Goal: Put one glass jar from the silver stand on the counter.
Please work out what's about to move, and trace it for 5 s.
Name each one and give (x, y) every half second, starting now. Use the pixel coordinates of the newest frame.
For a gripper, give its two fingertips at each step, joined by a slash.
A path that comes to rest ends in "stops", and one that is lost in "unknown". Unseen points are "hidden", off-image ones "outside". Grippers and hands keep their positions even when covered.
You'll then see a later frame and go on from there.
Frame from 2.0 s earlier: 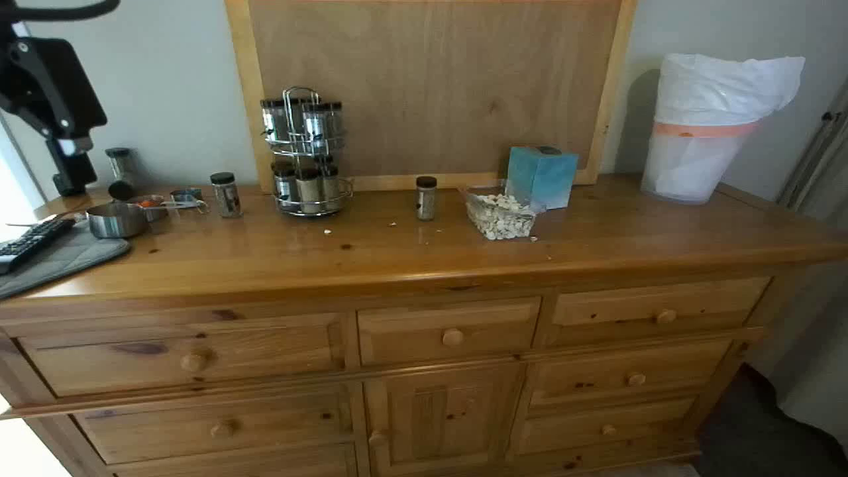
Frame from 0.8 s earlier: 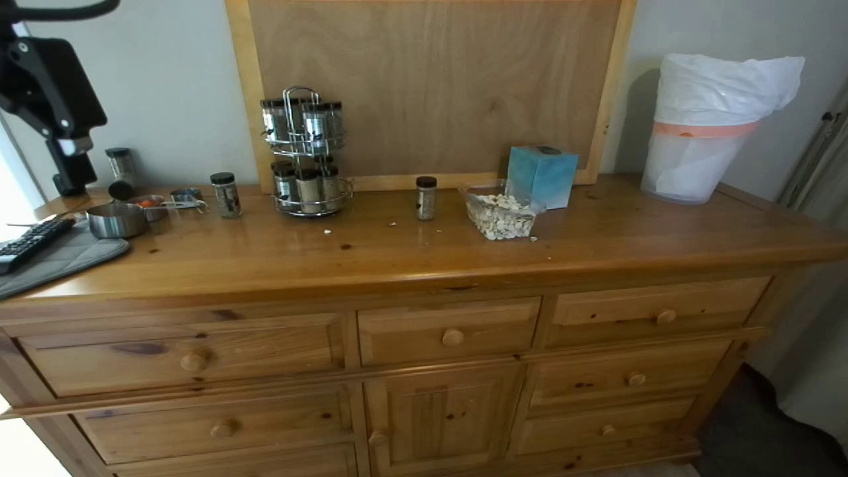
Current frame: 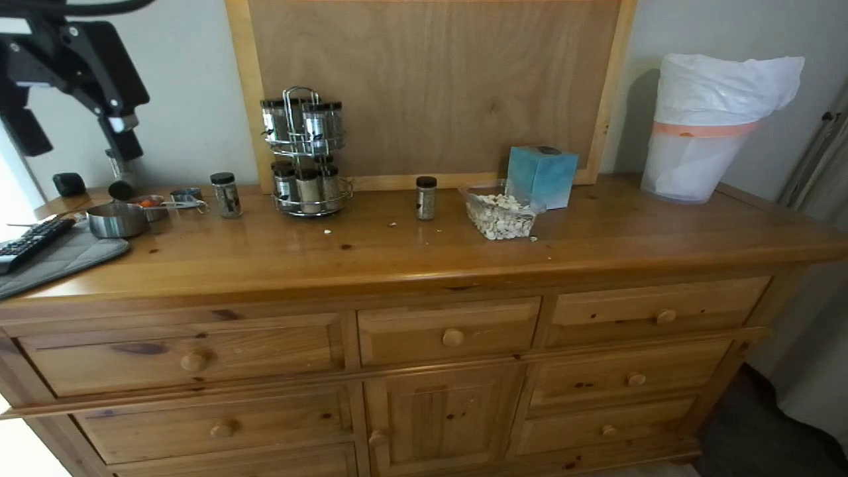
gripper: (129, 158)/(45, 154) (217, 105)/(146, 105) (270, 72)/(203, 77) (270, 73)/(202, 78) (272, 71)/(204, 78) (286, 85)/(225, 92) (309, 101)/(254, 104) (326, 112)/(276, 111) (332, 116)/(286, 113) (332, 118)/(287, 115) (331, 121)/(295, 118)

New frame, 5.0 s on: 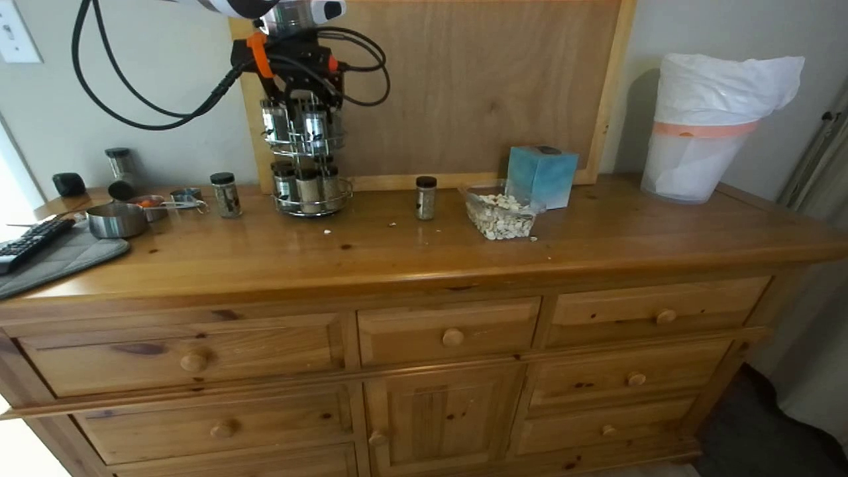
glass spice jar with black lid: (317, 127) (317, 127) (317, 127) (318, 125) (318, 105) (289, 80) (224, 56) (136, 38) (76, 37) (68, 42) (23, 68)
gripper: (331, 121)/(295, 118) (328, 120)/(300, 119) (327, 121)/(303, 120) (329, 120)/(305, 119) (329, 98)/(305, 98) (302, 70)/(275, 70) (239, 46)/(208, 51) (125, 14)/(90, 22) (91, 15)/(54, 22) (88, 17)/(51, 24) (19, 51)/outside

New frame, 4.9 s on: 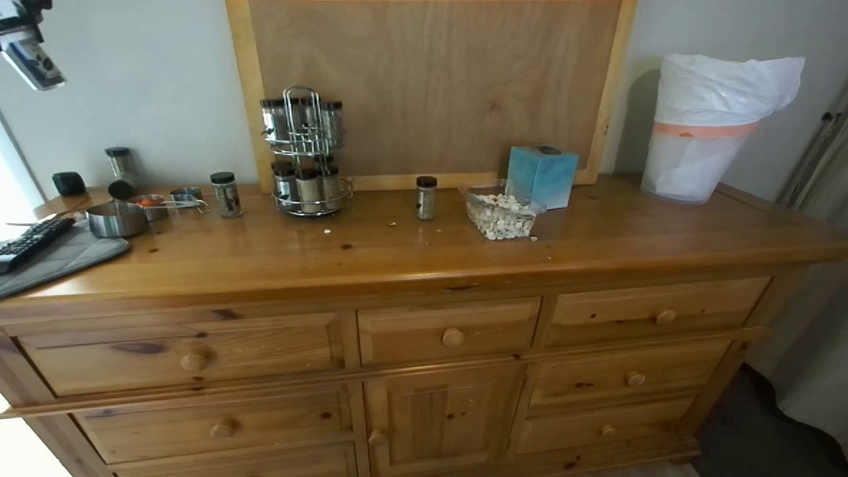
glass spice jar with black lid: (32, 60) (1, 92) (0, 114) (0, 113) (0, 113) (1, 117) (12, 139) (53, 164) (73, 178) (80, 187) (87, 197)
gripper: (36, 41)/outside outside outside outside outside outside (12, 123)/outside (64, 155)/(40, 166) (80, 165)/(54, 174) (87, 184)/(60, 193) (96, 187)/(69, 196)

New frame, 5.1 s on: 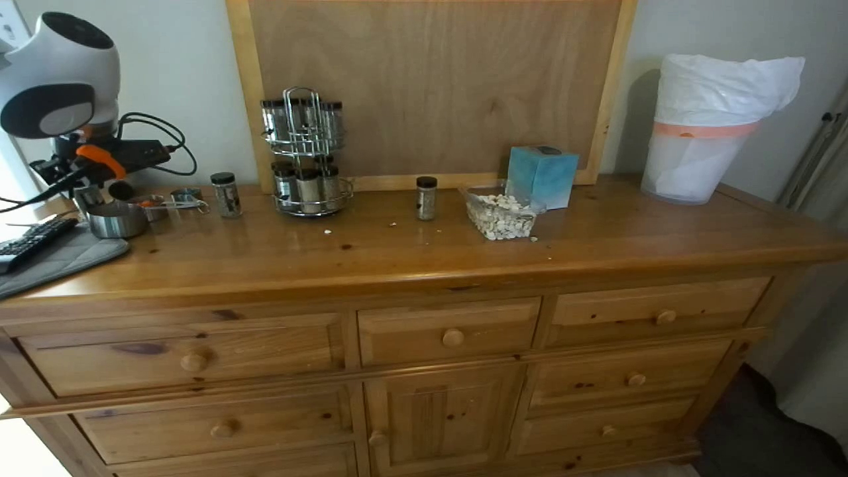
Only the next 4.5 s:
gripper: (98, 187)/(71, 196) (108, 182)/(82, 190) (110, 184)/(84, 193) (112, 184)/(71, 197) (112, 172)/(61, 187) (86, 139)/(29, 150) (22, 96)/outside outside outside outside

